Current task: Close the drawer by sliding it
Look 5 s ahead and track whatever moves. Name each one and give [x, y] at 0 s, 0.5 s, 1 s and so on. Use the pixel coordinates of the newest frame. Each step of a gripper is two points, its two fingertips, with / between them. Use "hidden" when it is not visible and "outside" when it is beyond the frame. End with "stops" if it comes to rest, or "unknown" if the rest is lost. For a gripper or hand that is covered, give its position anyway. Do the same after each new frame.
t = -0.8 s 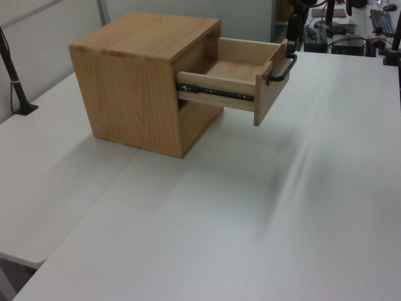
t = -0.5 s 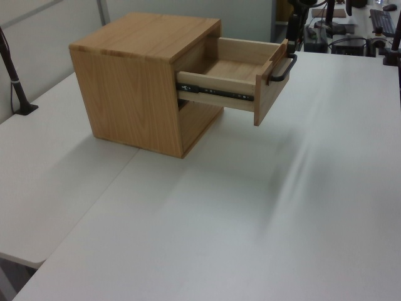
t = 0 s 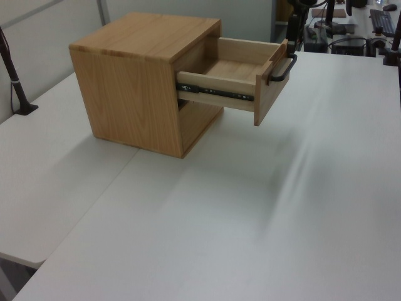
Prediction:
wooden drawer with black handle: [237, 79] [237, 79] [237, 79] [236, 79] [230, 78] [210, 75] [185, 71] [171, 68] stops
gripper: [298, 39]/[290, 52] [300, 41]/[293, 55] [316, 46]/[315, 60] [312, 72]/[312, 74] [289, 78]/[289, 79] [262, 72]/[262, 72] [230, 69]/[230, 69] [217, 63]/[217, 63] [217, 60]/[217, 60] [260, 38]/[259, 39] [313, 27]/[299, 35]

